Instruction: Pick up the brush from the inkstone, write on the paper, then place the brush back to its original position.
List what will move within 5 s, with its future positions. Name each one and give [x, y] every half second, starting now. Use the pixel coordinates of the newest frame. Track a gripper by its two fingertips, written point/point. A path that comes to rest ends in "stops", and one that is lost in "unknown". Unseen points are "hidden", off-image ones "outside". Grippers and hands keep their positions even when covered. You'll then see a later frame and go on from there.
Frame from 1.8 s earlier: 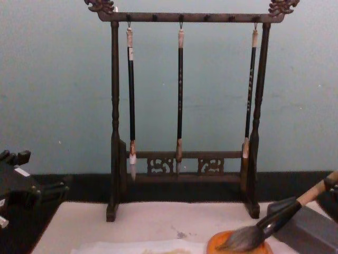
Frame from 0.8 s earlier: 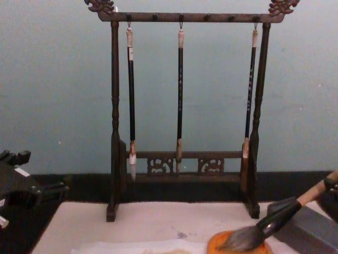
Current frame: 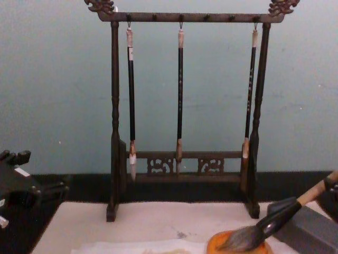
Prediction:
robot's right gripper: [327, 180]/outside [327, 180]/outside [326, 180]/outside [329, 175]/outside [327, 170]/outside [324, 165]/outside [319, 166]/outside [313, 163]/outside [309, 161]/[335, 191] [309, 164]/[334, 194] [307, 164]/[332, 192]

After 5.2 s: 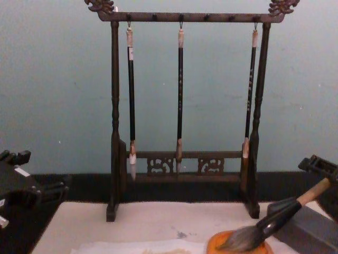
large calligraphy brush: [279, 217] [279, 217] [279, 217] [279, 218] [284, 207] [280, 177] [283, 168] [288, 166] [292, 163] [289, 183] [255, 192]
robot's right gripper: [306, 163]/[331, 192] [308, 166]/[329, 190] [314, 172]/[324, 184] [318, 176]/[322, 181] [316, 159]/[321, 164] [309, 127]/[314, 132] [299, 85]/[304, 89] [293, 81]/[298, 82] [296, 92]/[299, 92] [285, 115]/[287, 113] [248, 127]/[250, 124]

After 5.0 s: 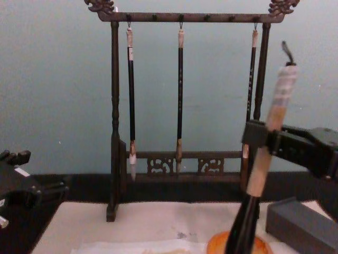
large calligraphy brush: [255, 192] [230, 199] [205, 207] [187, 217] [185, 231] [194, 237] [211, 234] [225, 215] [238, 193] [251, 172] [263, 171]
robot's right gripper: [248, 127]/[250, 124] [209, 129]/[212, 126] [187, 142]/[190, 139] [175, 158]/[179, 153] [169, 175]/[173, 169] [178, 183]/[182, 177] [197, 181]/[200, 175] [222, 177]/[225, 172] [242, 168]/[245, 162] [251, 116]/[255, 113] [273, 91]/[278, 92]

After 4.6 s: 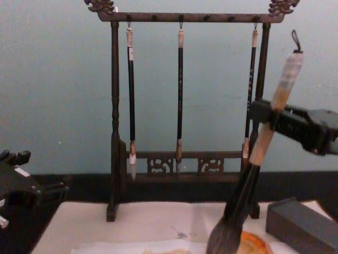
large calligraphy brush: [253, 167] [265, 172] [277, 178] [282, 186] [281, 197] [281, 202] [281, 206] [280, 210] [279, 212] [279, 216] [280, 217]
robot's right gripper: [254, 107]/[258, 105] [279, 93]/[283, 95] [305, 117]/[310, 121] [309, 135]/[314, 139] [309, 146]/[313, 151] [309, 154]/[314, 159] [313, 161]/[318, 166] [315, 161]/[320, 167] [310, 155]/[321, 169] [305, 149]/[327, 176] [306, 150]/[329, 180]

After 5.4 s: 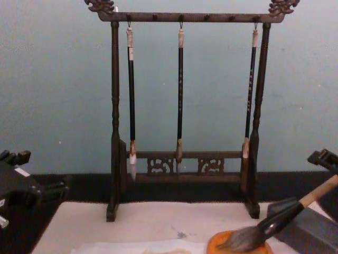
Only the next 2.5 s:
robot's right gripper: [315, 156]/outside [336, 165]/outside [329, 142]/outside [301, 161]/outside [291, 178]/[332, 161] [287, 181]/[328, 163]

